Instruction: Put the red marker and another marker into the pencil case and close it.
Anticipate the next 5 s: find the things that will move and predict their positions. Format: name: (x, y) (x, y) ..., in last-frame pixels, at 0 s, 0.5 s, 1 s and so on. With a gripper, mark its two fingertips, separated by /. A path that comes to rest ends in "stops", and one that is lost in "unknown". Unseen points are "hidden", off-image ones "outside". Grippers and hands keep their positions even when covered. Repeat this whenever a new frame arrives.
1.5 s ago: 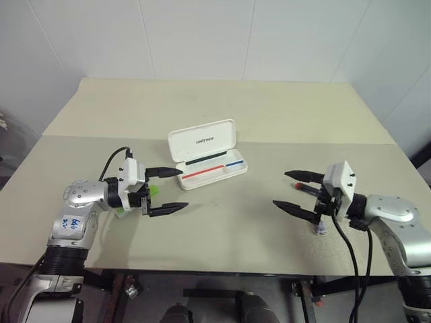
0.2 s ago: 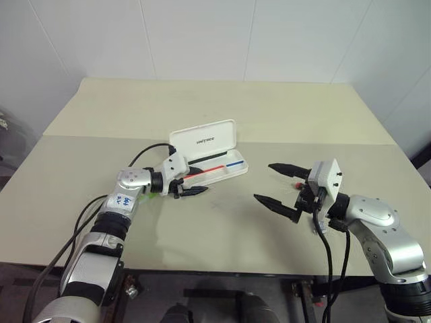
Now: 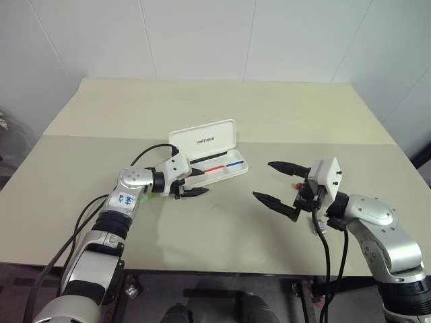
white pencil case: (207, 154) (215, 159) (222, 163) (235, 173) (240, 179) (245, 185) (246, 189) (240, 188) (236, 188) stops
red and black marker: (321, 194) (325, 196) (328, 197) (330, 198) (329, 198) (327, 197) (325, 196) (319, 192) (315, 190) (316, 187) (300, 188)
green highlighter: (137, 201) (140, 199) (142, 198) hidden hidden hidden hidden (133, 202) (129, 204) (127, 205) (126, 206)
small gray-purple eraser: (319, 226) (322, 228) (324, 229) (326, 230) (325, 229) (324, 229) (322, 228) (316, 225) (312, 223) (310, 221) (308, 220)
left gripper: (205, 173)/(209, 189) (210, 180)/(214, 192) (215, 186)/(218, 195) (225, 198)/(226, 205) (230, 201)/(230, 212) (235, 204)/(234, 220) (225, 189)/(224, 220) (196, 167)/(192, 201) (178, 159)/(178, 192) (176, 165)/(176, 197) (174, 170)/(173, 201)
right gripper: (267, 164)/(253, 192) (272, 162)/(258, 193) (276, 161)/(264, 193) (280, 165)/(269, 197) (284, 166)/(273, 198) (288, 168)/(277, 199) (323, 157)/(308, 181) (332, 169)/(321, 190) (317, 186)/(311, 200) (316, 184)/(313, 195) (300, 184)/(298, 193)

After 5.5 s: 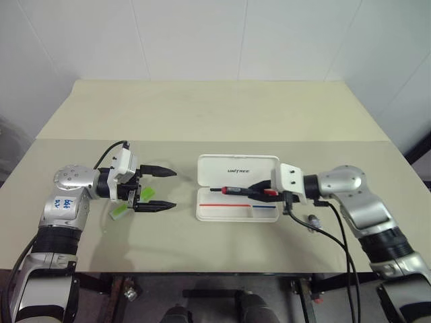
red and black marker: (250, 192) (235, 196) (235, 192) stops
green highlighter: (132, 203) (132, 203) (132, 203) (133, 202) (136, 201) (153, 200) (178, 199) (203, 199) (221, 206) (230, 210) (230, 211)
left gripper: (177, 174)/(176, 205) (182, 178)/(182, 210) (174, 178)/(176, 209) (136, 183)/(145, 210) (130, 191)/(140, 211) (148, 194)/(155, 208) (174, 194)/(178, 207) (200, 193)/(201, 206) (217, 199)/(218, 212) (225, 203)/(226, 215) (224, 195)/(224, 224)
right gripper: (248, 188)/(247, 196) (234, 188)/(236, 201) (239, 176)/(240, 208) (275, 173)/(271, 207) (286, 171)/(278, 204) (292, 175)/(283, 206) (299, 180)/(289, 210) (306, 186)/(295, 215) (311, 189)/(297, 217) (312, 188)/(297, 215) (314, 197)/(297, 221)

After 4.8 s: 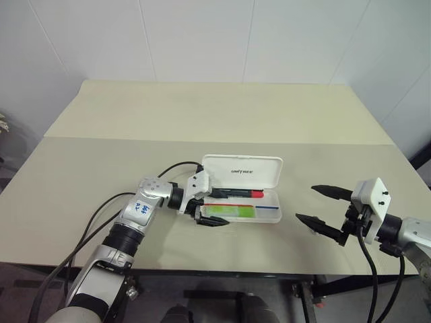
small gray-purple eraser: (318, 225) (318, 225) (318, 225) (303, 218) (289, 211) (274, 207) (270, 213) stops
left gripper: (228, 196)/(230, 223) (217, 192)/(215, 225) (197, 178)/(197, 209) (197, 178)/(196, 210) (197, 179)/(196, 211) (197, 181)/(196, 214) (197, 182)/(197, 215) (193, 181)/(194, 211) (187, 173)/(187, 192) (181, 155)/(182, 163) (199, 152)/(200, 155)
right gripper: (310, 187)/(295, 215) (319, 211)/(300, 230) (324, 213)/(300, 222) (303, 209)/(288, 217) (283, 204)/(275, 211) (263, 202)/(262, 209) (260, 196)/(259, 219) (277, 186)/(272, 215) (304, 175)/(294, 205) (305, 171)/(294, 200) (303, 168)/(290, 197)

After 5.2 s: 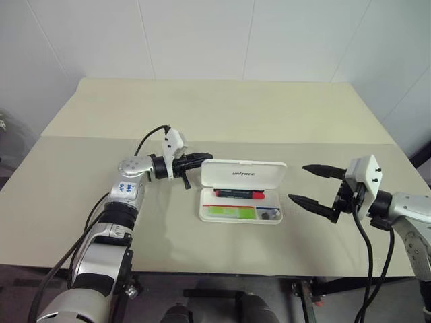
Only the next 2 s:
white pencil case: (242, 191) (245, 202) (243, 205) stops
left gripper: (212, 155)/(213, 158) (215, 187)/(216, 190) (223, 203)/(223, 206) (224, 203)/(224, 205) (203, 174)/(203, 188)

